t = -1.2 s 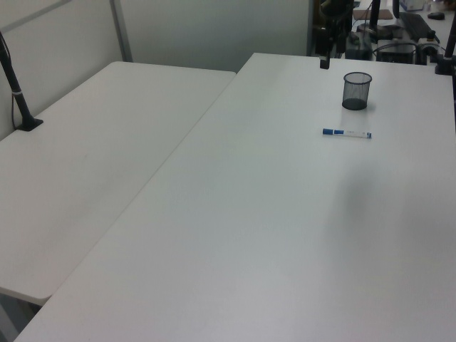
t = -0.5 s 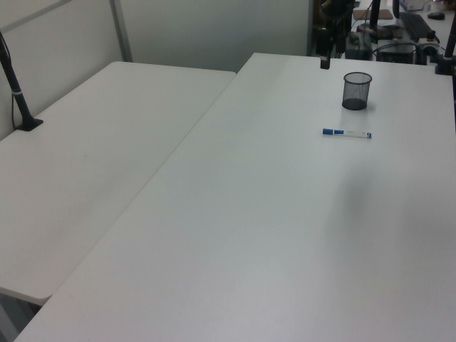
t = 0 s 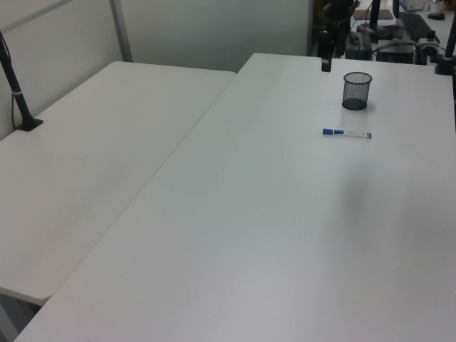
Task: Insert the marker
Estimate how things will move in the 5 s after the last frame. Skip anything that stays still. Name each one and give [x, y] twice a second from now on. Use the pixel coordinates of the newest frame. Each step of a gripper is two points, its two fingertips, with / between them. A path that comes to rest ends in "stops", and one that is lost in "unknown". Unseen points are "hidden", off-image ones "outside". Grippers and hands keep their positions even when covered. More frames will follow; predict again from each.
blue and white marker: [347, 133] [347, 133] [347, 133] [347, 133] [347, 133] [347, 133] [347, 135] [343, 126] [339, 100] [343, 72] [348, 57]
gripper: [339, 55]/[327, 71] [339, 67]/[328, 83] [339, 84]/[331, 100] [332, 109]/[325, 125] [331, 121]/[325, 136] [328, 126]/[322, 139] [326, 132]/[323, 139] [324, 128]/[322, 132] [318, 93]/[315, 96] [325, 54]/[321, 57] [333, 41]/[329, 44]

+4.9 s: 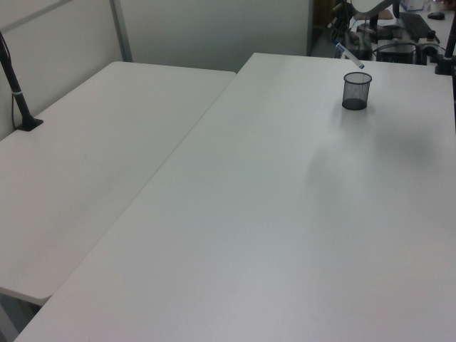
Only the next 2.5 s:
blue and white marker: [348, 54] [349, 68] [353, 81] [356, 85] stops
gripper: [332, 39]/[329, 42] [332, 51]/[328, 54] [335, 51]/[323, 62] [312, 76]/[301, 92] [315, 73]/[306, 90] [334, 59]/[323, 74]

